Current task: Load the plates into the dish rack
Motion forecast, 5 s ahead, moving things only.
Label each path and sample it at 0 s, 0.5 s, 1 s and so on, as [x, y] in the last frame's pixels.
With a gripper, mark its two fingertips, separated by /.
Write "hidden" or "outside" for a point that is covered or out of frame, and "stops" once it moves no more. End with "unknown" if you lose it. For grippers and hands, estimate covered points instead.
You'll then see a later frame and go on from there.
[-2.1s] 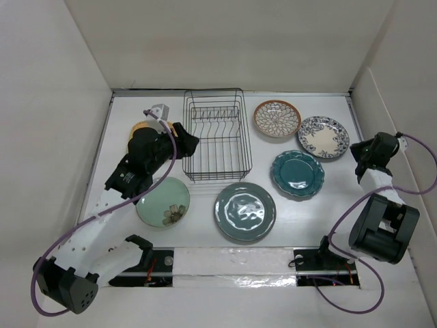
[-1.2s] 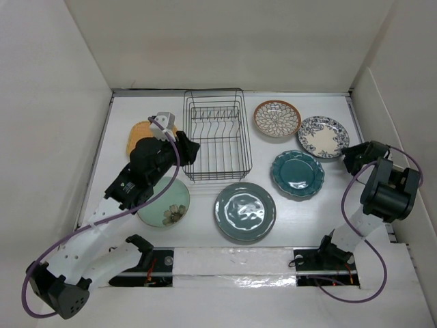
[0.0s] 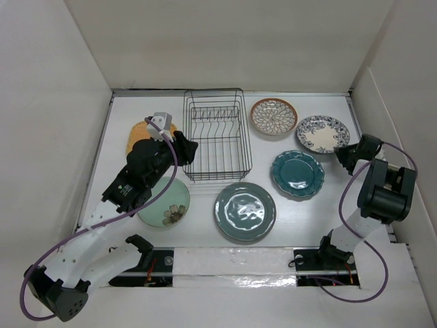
blue and white floral plate: [322, 134] [318, 110] [292, 84] [264, 86] [249, 88] [242, 95] [243, 99] [239, 101] [240, 101] [241, 101] [238, 107]
robot's left gripper: [185, 142]/[196, 143] [186, 142]/[196, 142] [181, 139]/[183, 139] [168, 145]/[177, 141] [175, 153]/[185, 148] [184, 160]/[192, 155] [185, 162]/[204, 153] [179, 137]/[202, 134] [174, 143]/[196, 141] stops
robot's right gripper: [337, 150]/[337, 150] [355, 126]/[355, 126] [299, 82]/[299, 82] [274, 84]/[274, 84] [274, 79]/[274, 79] [256, 91]/[256, 91] [263, 93]/[263, 93] [253, 91]/[253, 91] [251, 95]/[251, 95] [257, 93]/[257, 93] [249, 99]/[249, 99]

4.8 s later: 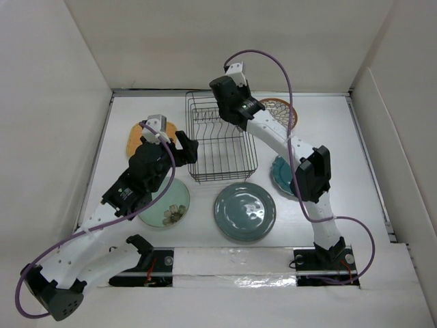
blue and white floral plate: [238, 104] [238, 113] stops
brown-rimmed petal pattern plate: [274, 117] [274, 117] [274, 117] [274, 117] [278, 114] [284, 111] [290, 108] [258, 71] [240, 72] [230, 92] [231, 98]
robot's left gripper: [174, 143]/[197, 141] [174, 143]/[197, 141] [174, 143]/[196, 142] [181, 142]/[189, 142] [181, 142]/[190, 142] [181, 141]/[191, 142] [181, 141]/[192, 142] [187, 144]/[190, 144] [181, 156]/[194, 156] [174, 146]/[188, 145] [165, 143]/[178, 143]
robot's right gripper: [252, 97]/[252, 97] [248, 108]/[248, 108] [234, 108]/[251, 109] [295, 94]/[295, 94] [290, 124]/[301, 134] [286, 127]/[287, 128] [303, 119]/[304, 119] [286, 60]/[287, 60] [241, 75]/[242, 75] [236, 81]/[236, 81] [234, 86]/[234, 86]

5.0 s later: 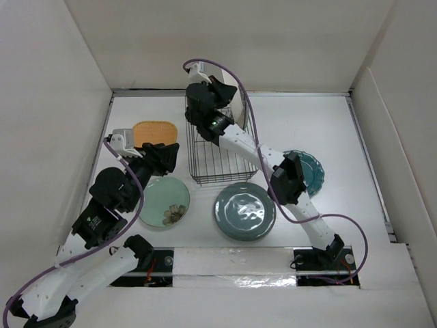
brown-rimmed petal pattern plate: [231, 98] [225, 105] [223, 108] [230, 105] [230, 110] [234, 113] [231, 115] [227, 116] stops
robot's left gripper: [165, 143]/[178, 143] [165, 146]/[178, 146] [167, 146]/[180, 146] [166, 146]/[179, 146] [166, 147]/[179, 147] [168, 147]/[181, 147] [170, 147]/[184, 147] [175, 149]/[188, 149] [175, 149]/[188, 148] [184, 150]/[188, 150] [181, 150]/[189, 151]
robot's right gripper: [234, 86]/[235, 85] [230, 94]/[230, 94] [228, 99]/[228, 99] [235, 94]/[236, 94] [233, 104]/[233, 103] [239, 106]/[242, 106] [228, 113]/[235, 112] [225, 109]/[233, 109] [223, 97]/[245, 100] [315, 159]/[319, 163] [315, 177]/[321, 188]

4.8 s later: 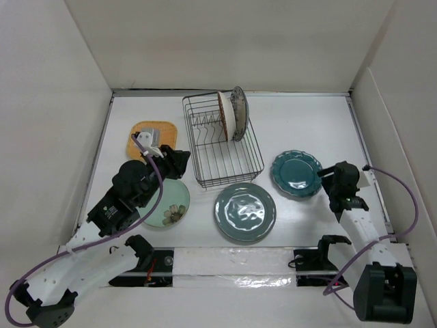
teal scalloped plate: [298, 174] [298, 174] [296, 167] [318, 165] [314, 164] [253, 111] [216, 88] hidden hidden hidden [217, 118]
robot's right gripper: [322, 170]/[329, 184] [313, 181]/[318, 190] [315, 179]/[317, 182] [337, 169]/[337, 169] [335, 163]/[335, 163] [308, 90]/[308, 90] [228, 71]/[228, 71] [214, 81]/[214, 81] [215, 85]/[215, 85] [216, 89]/[216, 89] [214, 105]/[214, 105]

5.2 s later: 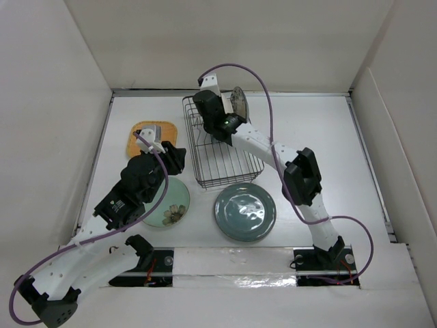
large grey-blue plate: [245, 211] [245, 211] [245, 211] [244, 212] [237, 212] [236, 214] [238, 213] [227, 193] [226, 128] [221, 86] [216, 101]
robot's right gripper: [215, 105]/[215, 105] [209, 94]/[230, 93] [268, 166]/[271, 167] [265, 210]/[277, 219] [259, 219]/[262, 222] [261, 219]/[261, 219] [257, 209]/[258, 209] [253, 185]/[253, 185] [247, 112]/[247, 112] [235, 71]/[236, 71] [225, 87]/[226, 87]

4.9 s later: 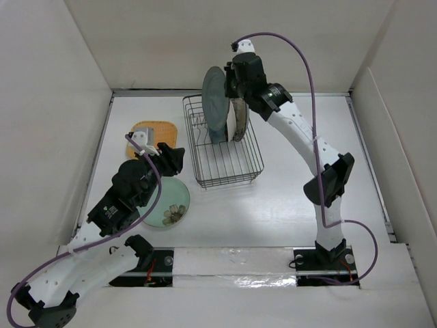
large grey-blue plate: [216, 99] [215, 110] [212, 117] stops
light green flower plate: [163, 202] [163, 202] [163, 202] [163, 202] [163, 202] [163, 202] [162, 201] [162, 201] [165, 211] [170, 164] [195, 104]
robot's left gripper: [172, 148]/[183, 148] [173, 148]/[183, 148] [173, 148]/[184, 148] [174, 148]/[185, 148] [177, 148]/[180, 148] [175, 148]/[185, 149] [174, 149]/[183, 150] [174, 149]/[183, 150] [172, 148]/[181, 149] [160, 143]/[171, 143] [165, 146]/[172, 146]
robot's right gripper: [227, 84]/[227, 84] [223, 94]/[223, 94] [217, 102]/[217, 102] [208, 93]/[227, 92] [189, 197]/[191, 197] [185, 218]/[200, 221] [180, 211]/[187, 216] [178, 208]/[181, 211] [183, 215]/[184, 215] [185, 182]/[186, 182] [221, 99]/[221, 99]

